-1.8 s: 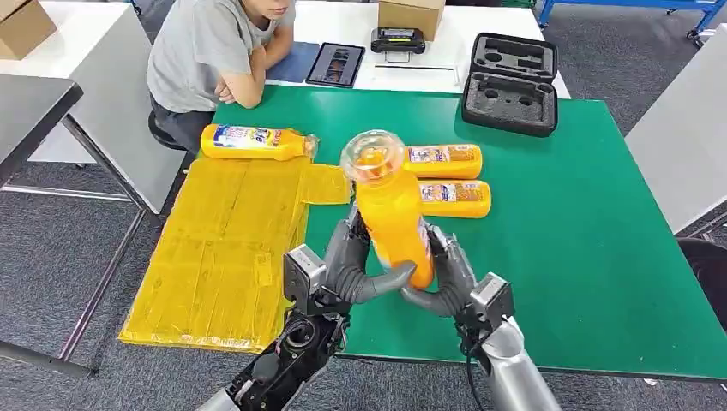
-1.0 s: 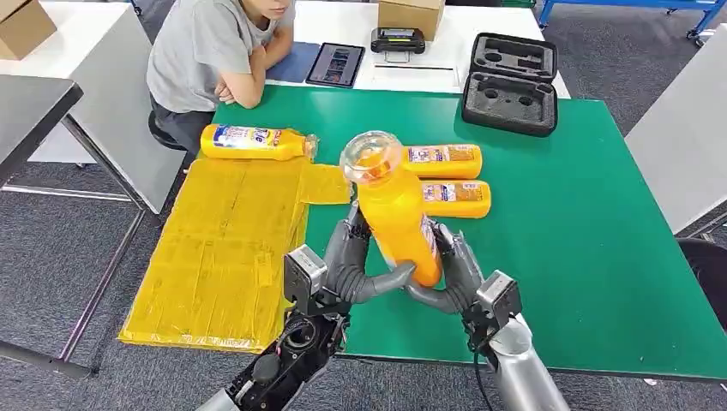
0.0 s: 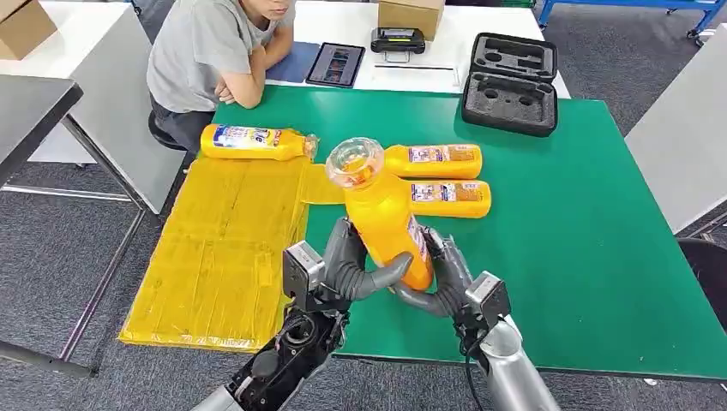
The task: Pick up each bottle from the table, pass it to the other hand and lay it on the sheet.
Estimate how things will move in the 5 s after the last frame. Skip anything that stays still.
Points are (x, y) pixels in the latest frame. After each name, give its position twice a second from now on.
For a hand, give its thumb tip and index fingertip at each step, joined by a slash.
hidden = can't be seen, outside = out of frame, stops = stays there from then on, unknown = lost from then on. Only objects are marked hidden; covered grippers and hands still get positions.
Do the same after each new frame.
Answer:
orange detergent bottle: (384, 219) (380, 221) (371, 219) (354, 211) (329, 198) (298, 193) (266, 200) (254, 208) (255, 216) (256, 224) (256, 224)
left robot hand: (411, 257)/(356, 202) (408, 254)/(349, 201) (399, 250)/(342, 201) (376, 242)/(336, 193) (338, 227)/(330, 174) (301, 218)/(316, 166) (272, 221)/(292, 177) (260, 227)/(280, 188) (258, 233)/(280, 197) (257, 238)/(279, 205) (257, 239)/(279, 205)
right robot hand: (394, 285)/(423, 228) (413, 282)/(439, 201) (425, 279)/(452, 192) (429, 280)/(458, 198) (428, 283)/(457, 203) (422, 287)/(451, 209) (413, 289)/(441, 213) (408, 287)/(435, 212) (403, 283)/(427, 209) (398, 279)/(420, 205) (395, 280)/(418, 207)

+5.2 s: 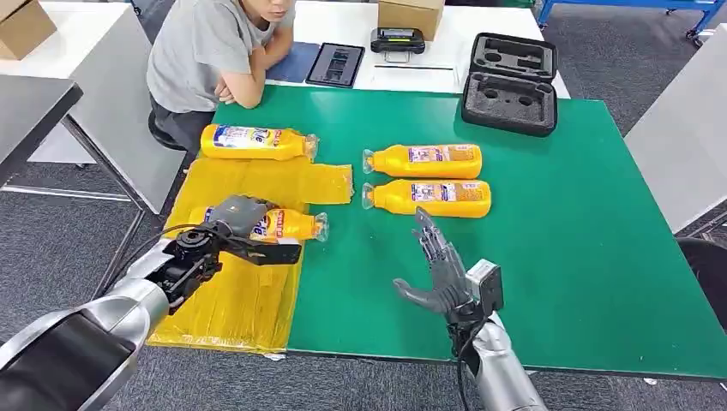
orange detergent bottle: (257, 224) (270, 218) (268, 220) (268, 220) (266, 217) (258, 200) (249, 183) (244, 172) stops
orange detergent bottle: (429, 198) (429, 198) (429, 198) (429, 198) (429, 198) (429, 198) (429, 198) (428, 213) (423, 253) (426, 303) (424, 305)
left robot hand: (257, 240)/(278, 205) (273, 236)/(294, 199) (279, 238)/(301, 203) (296, 244)/(326, 202) (309, 247)/(346, 195) (329, 257)/(341, 191) (348, 268)/(337, 187) (358, 271)/(327, 182) (354, 265)/(311, 175) (348, 261)/(301, 173) (353, 265)/(306, 173)
right robot hand: (394, 280)/(418, 208) (393, 283)/(418, 209) (393, 284)/(418, 210) (397, 284)/(424, 212) (407, 288)/(440, 217) (432, 281)/(485, 214) (457, 273)/(530, 211) (472, 269)/(563, 211) (472, 270)/(578, 215) (476, 272)/(586, 218) (431, 304)/(499, 233)
human hand on the left: outside outside outside outside outside outside outside (269, 174)/(271, 193) (350, 233)/(348, 258) (366, 291)/(353, 316) (351, 79)/(356, 93)

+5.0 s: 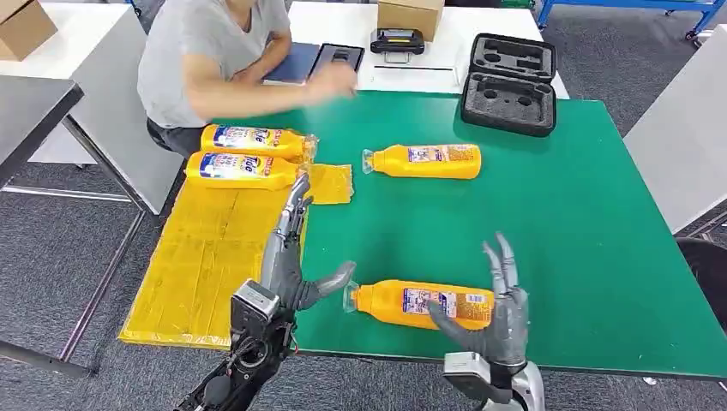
left robot hand: (353, 265)/(306, 173) (360, 268)/(317, 175) (362, 270)/(321, 176) (365, 272)/(326, 177) (366, 272)/(327, 175) (367, 272)/(329, 176) (369, 272)/(331, 176) (371, 273)/(334, 175) (374, 274)/(337, 176) stops
right robot hand: (431, 304)/(499, 233) (428, 334)/(468, 257) (438, 334)/(469, 255) (448, 335)/(469, 254) (452, 335)/(464, 255) (454, 337)/(461, 258) (455, 337)/(459, 263) (456, 338)/(459, 267) (457, 338)/(460, 269) (458, 338)/(462, 271) (459, 337)/(454, 285)

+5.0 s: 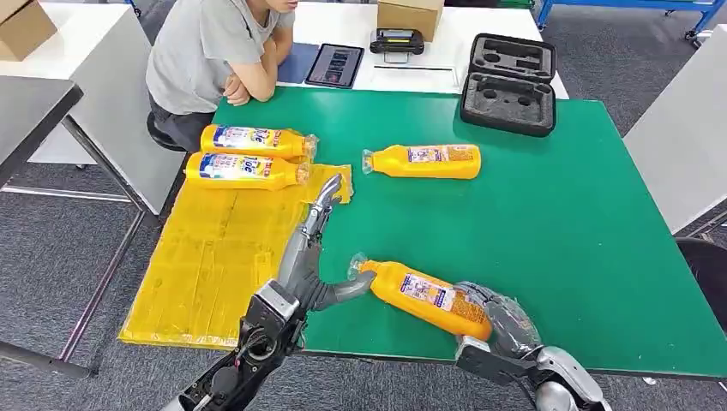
orange detergent bottle: (424, 299) (425, 299) (427, 266) (444, 249) (456, 242) (462, 237) (446, 232) (396, 225) (389, 223) stops
left robot hand: (375, 274)/(341, 175) (374, 274)/(340, 174) (336, 229)/(266, 152) (299, 211)/(211, 146) (322, 236)/(265, 177) (376, 282)/(342, 232) (400, 316)/(384, 266) (373, 243)/(395, 246) (345, 204)/(368, 218) (369, 221)/(346, 209) (360, 225)/(359, 216)
right robot hand: (459, 337)/(454, 285) (459, 337)/(456, 286) (457, 317)/(462, 262) (465, 299)/(478, 250) (474, 293)/(493, 247) (482, 288)/(502, 245) (473, 279)/(490, 236) (436, 270)/(446, 224) (425, 268)/(435, 223) (420, 268)/(429, 223) (421, 265)/(429, 220)

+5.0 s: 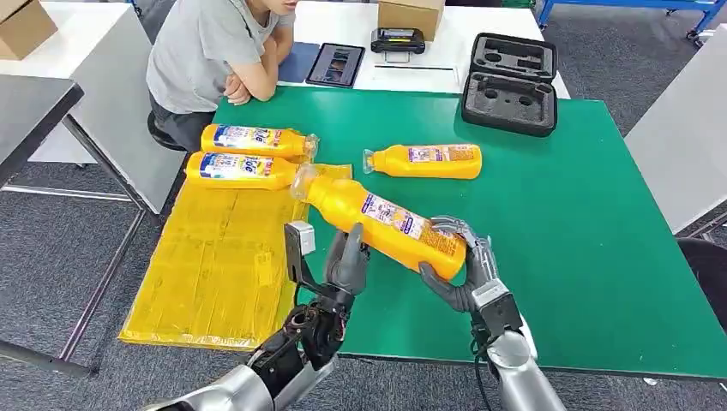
left robot hand: (360, 225)/(359, 216) (354, 228)/(369, 220) (394, 251)/(363, 217) (400, 257)/(363, 218) (402, 259)/(363, 217) (401, 258)/(363, 217) (401, 257)/(363, 216) (398, 251)/(354, 213) (395, 251)/(350, 212) (396, 253)/(352, 211) (401, 256)/(361, 211)
right robot hand: (421, 265)/(429, 220) (423, 261)/(431, 217) (426, 258)/(434, 213) (423, 260)/(432, 216) (422, 263)/(433, 218) (424, 265)/(434, 221) (426, 268)/(436, 224) (425, 274)/(437, 225) (424, 271)/(435, 226) (427, 267)/(436, 223) (436, 265)/(445, 223)

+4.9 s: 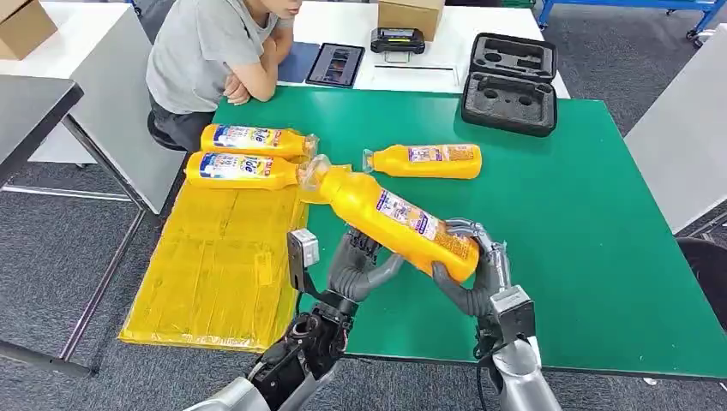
orange detergent bottle: (393, 219) (395, 220) (392, 219) (390, 220) (389, 220) (385, 218) (372, 204) (342, 184) (311, 174) (285, 181) (260, 187)
left robot hand: (401, 255)/(360, 211) (402, 258)/(362, 211) (400, 255)/(360, 211) (397, 250)/(356, 210) (395, 245)/(353, 210) (392, 239)/(347, 207) (387, 230)/(335, 197) (360, 214)/(308, 178) (325, 205)/(284, 166) (290, 209)/(274, 167) (255, 214)/(263, 168)
right robot hand: (436, 265)/(444, 223) (436, 266)/(446, 225) (433, 267)/(443, 226) (431, 266)/(441, 226) (430, 266)/(439, 226) (430, 267)/(444, 223) (438, 275)/(480, 210) (450, 281)/(502, 216) (459, 284)/(514, 223) (461, 285)/(517, 226) (463, 286)/(519, 228)

